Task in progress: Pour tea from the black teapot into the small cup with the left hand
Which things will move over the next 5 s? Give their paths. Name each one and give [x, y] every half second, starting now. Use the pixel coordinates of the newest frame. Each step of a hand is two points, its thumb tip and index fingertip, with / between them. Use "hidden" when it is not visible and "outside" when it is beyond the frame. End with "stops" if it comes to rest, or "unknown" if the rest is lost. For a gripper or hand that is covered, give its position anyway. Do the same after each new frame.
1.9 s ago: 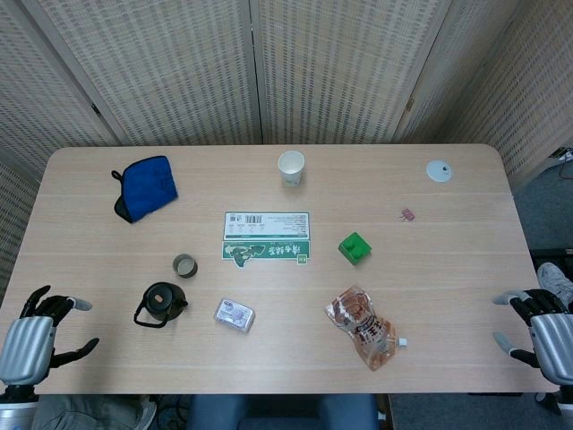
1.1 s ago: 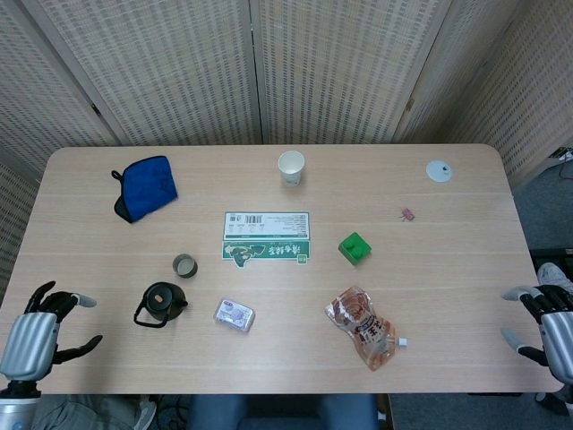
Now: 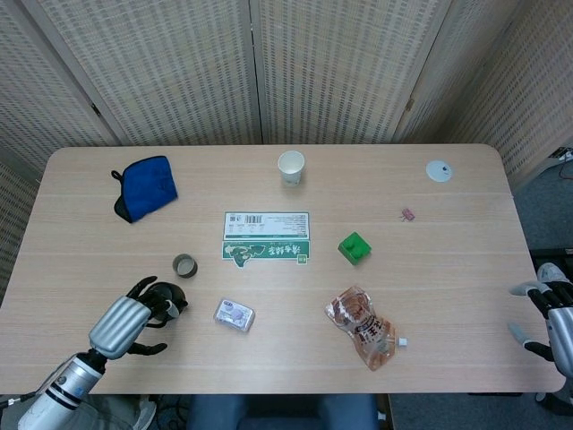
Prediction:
black teapot: [164, 302] [164, 302] [164, 302] [161, 302] [159, 302] [158, 303] [158, 303] [156, 305] [154, 309] stops
left hand: [167, 346]/[177, 315] [166, 348]/[172, 317] [155, 348]/[160, 317] [144, 341]/[151, 309] [142, 338]/[147, 307] [146, 341]/[148, 313] [147, 346]/[149, 320] [149, 351]/[149, 327] [150, 354]/[146, 331] [148, 357]/[144, 333] [149, 363]/[145, 336]
right hand: [509, 324]/[509, 291] [510, 323]/[510, 290] [511, 324]/[511, 291] [511, 324]/[511, 291] [510, 324]/[509, 291] [511, 322]/[512, 290] [516, 320]/[518, 288] [519, 320]/[521, 288] stops

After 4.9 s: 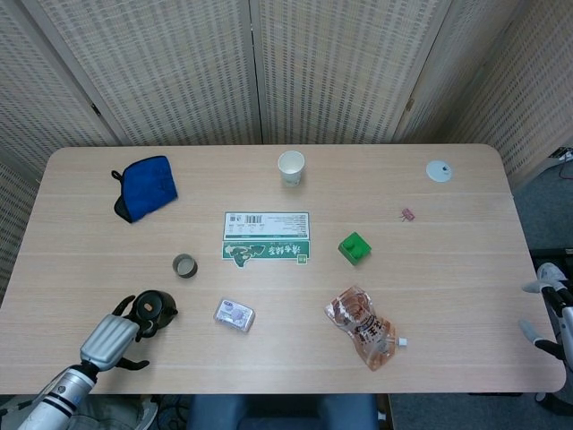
black teapot: [154, 310] [155, 314] [155, 318] [150, 332] [147, 309] [145, 290] [147, 280] [147, 270] [145, 263] [149, 258] [151, 255]
left hand: [149, 363]/[144, 336] [152, 365]/[146, 339] [164, 357]/[146, 338] [162, 340]/[146, 330] [153, 313]/[139, 306] [147, 292]/[135, 287] [147, 280]/[136, 275] [148, 269]/[137, 265] [150, 262]/[141, 258] [158, 258]/[148, 254] [163, 256]/[154, 252]
right hand: [520, 321]/[522, 288] [521, 321]/[524, 288] [525, 319]/[529, 287] [526, 317]/[529, 285] [527, 316]/[530, 284] [528, 315]/[531, 282] [531, 312]/[534, 279] [532, 312]/[536, 278] [536, 309]/[541, 277] stops

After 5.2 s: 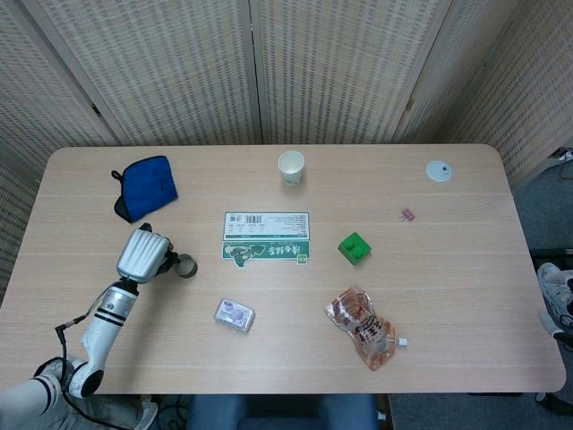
left hand: [165, 256]/[156, 252] [166, 255]/[157, 252] [164, 254]/[155, 251] [162, 255]/[153, 252] [162, 255]/[153, 252] [162, 255]/[153, 252] [163, 255]/[154, 252] [162, 256]/[152, 250] [153, 257]/[145, 248] [148, 253]/[138, 244] [143, 249]/[135, 240]

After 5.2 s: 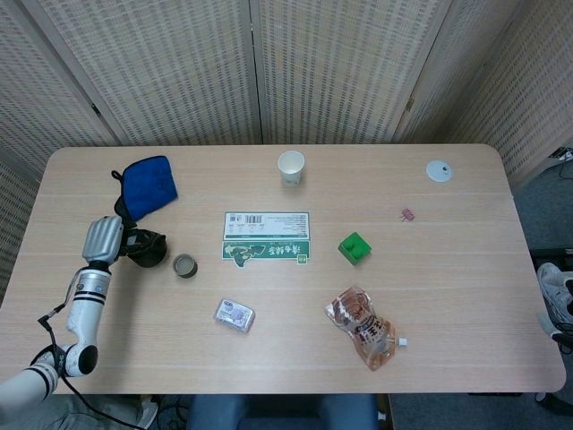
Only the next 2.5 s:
left hand: [141, 247]/[134, 238] [141, 251]/[134, 241] [143, 254]/[138, 246] [142, 258]/[141, 240] [135, 269]/[133, 245] [130, 289]/[116, 271]
right hand: [539, 314]/[543, 279] [540, 314]/[543, 280] [540, 315]/[543, 281] [536, 317]/[540, 283] [520, 321]/[522, 287] [498, 323]/[495, 290]

